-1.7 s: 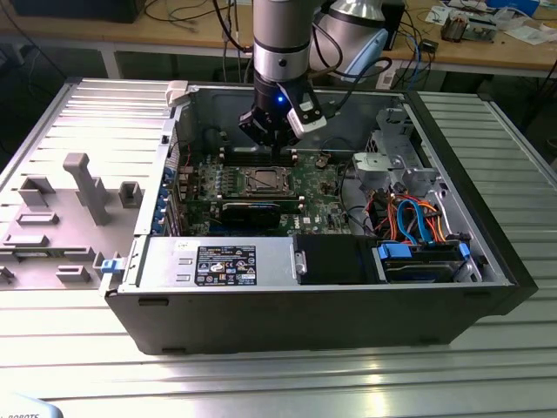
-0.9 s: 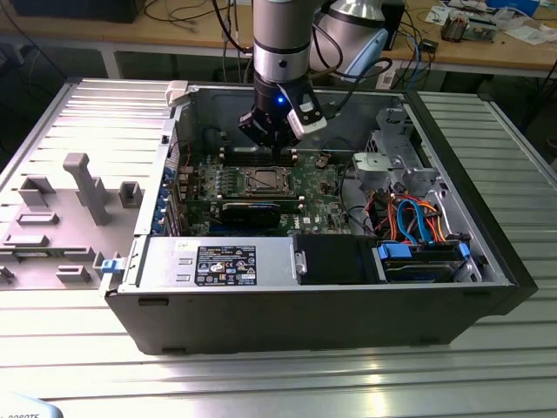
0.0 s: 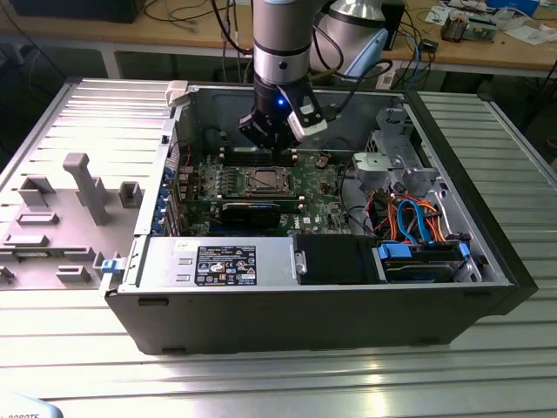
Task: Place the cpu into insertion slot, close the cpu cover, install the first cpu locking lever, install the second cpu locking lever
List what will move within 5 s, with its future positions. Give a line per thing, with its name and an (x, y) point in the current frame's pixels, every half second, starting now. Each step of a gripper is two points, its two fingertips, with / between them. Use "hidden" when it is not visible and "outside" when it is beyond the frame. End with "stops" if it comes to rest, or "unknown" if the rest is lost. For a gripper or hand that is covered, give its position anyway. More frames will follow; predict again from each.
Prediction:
gripper: (276, 162)/(275, 162) (276, 160)/(276, 160) (276, 164)/(276, 164) (276, 167)/(276, 167) (276, 167)/(276, 167) (276, 167)/(276, 167) (276, 167)/(276, 167) (272, 168)/(272, 168) (270, 171)/(269, 171) (268, 175)/(268, 175) (267, 180)/(267, 180)

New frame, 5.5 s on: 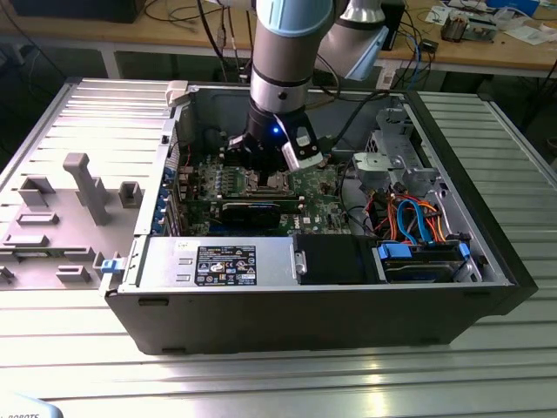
metal cpu locking lever: (273, 185) (272, 186) (270, 187) (269, 188) (268, 188) (267, 189) (266, 190) stops
gripper: (264, 183)/(263, 183) (259, 185)/(258, 185) (257, 186)/(257, 186) (255, 188)/(255, 188) (253, 189)/(253, 189) (253, 190)/(253, 190) (251, 192)/(250, 192) (250, 194)/(249, 194) stops

